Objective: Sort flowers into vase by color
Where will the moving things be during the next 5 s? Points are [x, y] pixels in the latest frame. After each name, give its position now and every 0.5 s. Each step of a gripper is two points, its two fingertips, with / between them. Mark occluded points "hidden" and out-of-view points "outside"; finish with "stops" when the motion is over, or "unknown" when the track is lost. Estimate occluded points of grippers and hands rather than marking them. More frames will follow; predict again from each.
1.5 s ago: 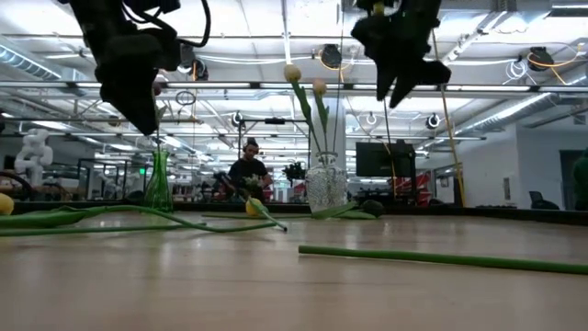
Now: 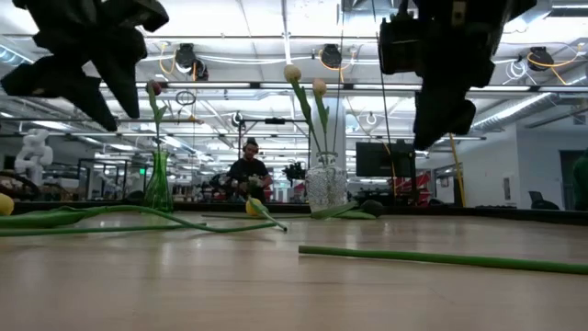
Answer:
red tulip: [78, 231] [78, 231] [78, 231] [78, 231] [78, 232] [78, 233] [77, 233] [75, 234] hidden [217, 20] [241, 20]
robot's left gripper: [117, 132]/[138, 120] [110, 144]/[137, 124] outside outside outside outside outside outside outside outside outside
robot's right gripper: [418, 132]/[418, 147] [437, 127]/[429, 143] [429, 125]/[421, 141] [408, 115]/[402, 131] [400, 107]/[394, 126] [395, 103]/[389, 122] [394, 103]/[389, 122] [395, 104]/[389, 122] [366, 74]/[358, 94] outside outside

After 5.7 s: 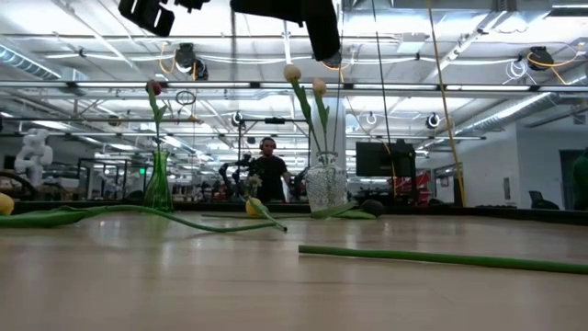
red tulip: [233, 28] [220, 32] [223, 37] [254, 33] [285, 30] [258, 34] [222, 41] [209, 52] [196, 63] [190, 74] [187, 85]
robot's left gripper: outside outside outside outside [204, 72]/[210, 48] [174, 48]/[176, 30] [126, 18]/[121, 1] [105, 26]/[99, 9] [104, 32]/[99, 15] stops
robot's right gripper: [233, 4]/outside [233, 1]/[233, 1] [234, 6]/[234, 6] [247, 37]/[247, 37] [285, 14]/[285, 14] outside outside [199, 18]/[199, 18] [202, 44]/[202, 44] [198, 62]/[198, 62] [192, 75]/[192, 75]

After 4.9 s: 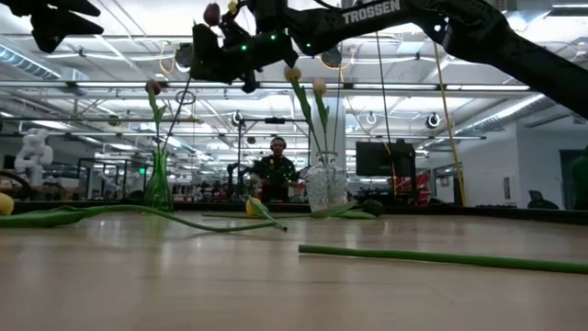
red tulip: [188, 83] [180, 98] [175, 112] [175, 121] [175, 128] stops
robot's left gripper: [105, 34]/[101, 17] [105, 35]/[102, 19] [103, 39]/[101, 23] [104, 39]/[102, 23] [104, 39]/[102, 23] [110, 44]/[108, 28] [119, 55]/[116, 40] [118, 54]/[115, 38] [115, 57]/[111, 42] [119, 60]/[118, 48] [123, 64]/[123, 52]
robot's right gripper: [193, 73]/[193, 73] [185, 86]/[185, 86] [181, 95]/[183, 97] [176, 92]/[183, 97] [196, 88]/[203, 92] [248, 98]/[253, 103] [239, 85]/[246, 90] [254, 92]/[261, 95] [233, 108]/[240, 116] [278, 114]/[283, 121] [250, 147]/[266, 155]

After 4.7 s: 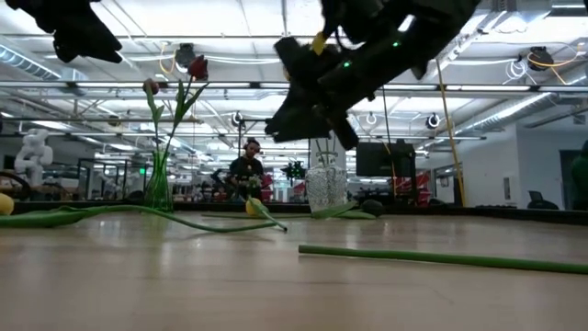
yellow tulip with straight stem: [263, 212] [263, 212] [263, 212] [263, 212] [219, 120] [312, 48] [361, 65] [356, 67] [325, 73] [320, 87] [323, 99]
robot's left gripper: [122, 63]/[122, 51] [123, 65]/[122, 53] [118, 69]/[118, 59] [114, 73]/[112, 64] [114, 73]/[112, 64] [115, 73]/[113, 63] [115, 73]/[113, 64] [124, 65]/[122, 55] stops
robot's right gripper: [265, 131]/[272, 138] [254, 159]/[273, 167] [250, 196]/[268, 201] [256, 225]/[268, 227] [214, 122]/[215, 122] [306, 50]/[306, 50] [363, 57]/[363, 58] [353, 64]/[353, 64] [317, 69]/[317, 69] [312, 82]/[312, 82] [321, 95]/[321, 96]

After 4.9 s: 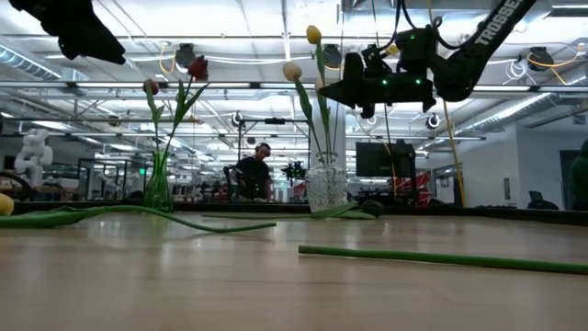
yellow tulip with straight stem: [323, 96] [322, 111] [320, 127] [318, 137] stops
robot's left gripper: [126, 64]/[125, 55] [126, 64]/[125, 55] [126, 64]/[125, 55] [126, 64]/[125, 55] [126, 64]/[125, 55] [126, 64]/[125, 55] [131, 64]/[132, 53] [149, 103]/[156, 92] [110, 138]/[108, 126] [56, 181]/[29, 176] [79, 206]/[51, 206]
robot's right gripper: [319, 92]/[319, 92] [318, 109]/[318, 109] [317, 111]/[319, 113] [322, 93]/[324, 96] [365, 95]/[366, 95] [402, 112]/[403, 112] [444, 122]/[444, 122] [442, 124]/[442, 124] [438, 122]/[438, 122] [411, 108]/[411, 108] [408, 106]/[408, 106]

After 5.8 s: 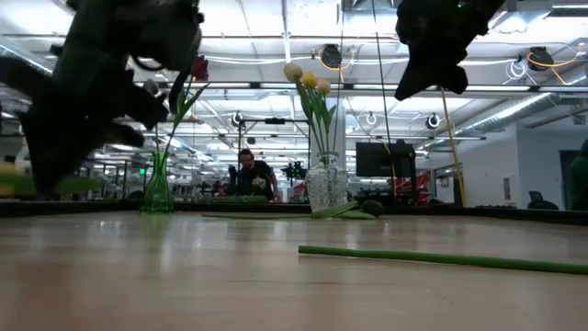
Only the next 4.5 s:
yellow tulip with curved stem: [110, 185] [170, 96] [262, 77] [280, 60] [294, 50] [308, 39] [314, 45] [320, 51] [333, 79] [386, 74]
robot's left gripper: [40, 191]/[38, 190] [150, 83]/[150, 82] [254, 83]/[254, 82] [283, 61]/[283, 60] [293, 46]/[293, 45] [308, 27]/[309, 26] [309, 26]/[310, 25] [315, 43]/[321, 30] [303, 57]/[315, 32] [248, 17]/[259, 1]
robot's right gripper: [397, 98]/[397, 98] [373, 70]/[372, 74] [358, 86]/[355, 78] [322, 65]/[318, 48] [322, 66]/[316, 48] [314, 47]/[311, 34] [313, 42]/[313, 41] [316, 53]/[316, 52] [335, 84]/[335, 84] [371, 69]/[372, 69]

